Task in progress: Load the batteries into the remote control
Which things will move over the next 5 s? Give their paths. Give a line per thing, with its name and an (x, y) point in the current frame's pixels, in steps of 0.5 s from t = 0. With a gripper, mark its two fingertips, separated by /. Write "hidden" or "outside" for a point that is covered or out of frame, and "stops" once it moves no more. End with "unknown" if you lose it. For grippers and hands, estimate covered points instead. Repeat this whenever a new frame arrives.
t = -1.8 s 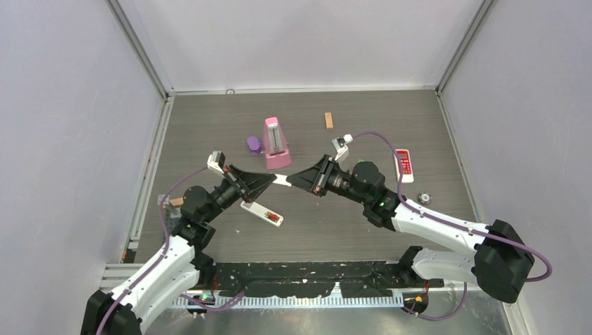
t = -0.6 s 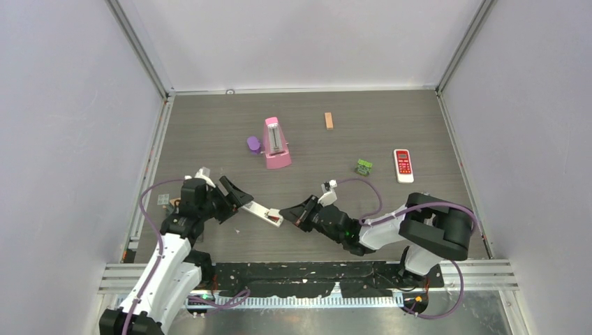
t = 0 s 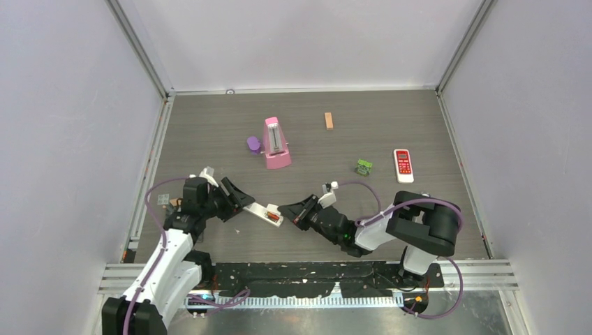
robot's left gripper: (243, 207)/(253, 198) (247, 210)/(255, 202) (248, 208)/(256, 200) (252, 203)/(259, 195) (255, 200)/(261, 192) (256, 199)/(262, 191) (257, 200)/(263, 192) (259, 205)/(264, 197) (265, 205)/(269, 197) (268, 208)/(272, 200) (269, 209)/(273, 203)
robot's right gripper: (279, 208)/(279, 208) (275, 209)/(276, 210) (276, 212)/(276, 213) (277, 215)/(277, 215) (278, 215)/(278, 216) (279, 216)/(280, 217) (278, 216)/(279, 217) (277, 217)/(278, 217) (273, 218)/(275, 220) stops

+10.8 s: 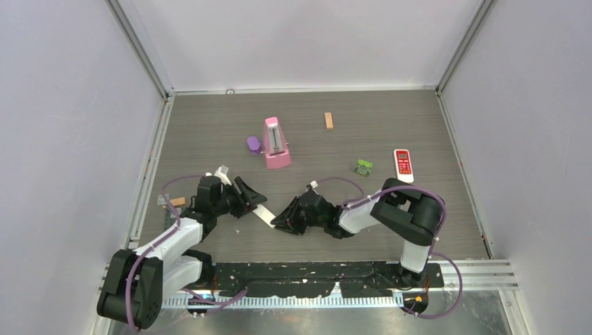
robot's left gripper: (257, 205)/(265, 198) (257, 205)/(263, 199) (258, 205)/(263, 201) (253, 194)/(265, 187) (244, 194)/(259, 187) (247, 193)/(262, 188) (240, 194)/(258, 190) (243, 196)/(258, 192) stops

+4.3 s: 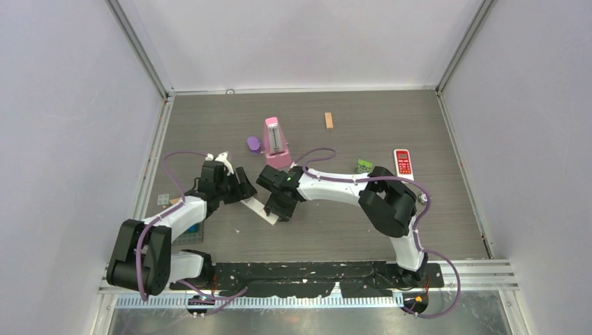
white remote control: (259, 209) (260, 209) (261, 209) (262, 209) (263, 209) (263, 209) (265, 208) (263, 200) (252, 182) (246, 192) (240, 201)
robot's left gripper: (244, 195)/(257, 191) (246, 193)/(255, 189) (245, 195)/(256, 191) (240, 193)/(258, 186) (223, 187)/(244, 178) (216, 193)/(238, 184) (216, 197)/(237, 187) (230, 199)/(249, 194) (246, 179)/(257, 177) (255, 171)/(258, 169) (236, 186)/(243, 181)
robot's right gripper: (271, 214)/(280, 219) (268, 214)/(280, 220) (264, 210)/(282, 219) (273, 209)/(297, 212) (266, 214)/(285, 201) (265, 219)/(276, 202) (268, 217)/(274, 208) (268, 206)/(274, 201) (256, 191)/(256, 190) (256, 187)/(255, 187) (281, 177)/(300, 179)

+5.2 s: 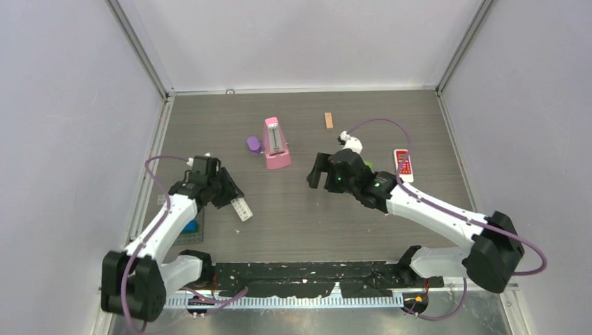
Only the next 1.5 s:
robot's left gripper: (234, 199)/(242, 193) (232, 205)/(241, 199) (226, 203)/(250, 191) (202, 186)/(227, 180)
robot's right gripper: (309, 178)/(333, 181) (356, 176)/(385, 182) (375, 181)/(404, 186) (454, 177)/(480, 188)

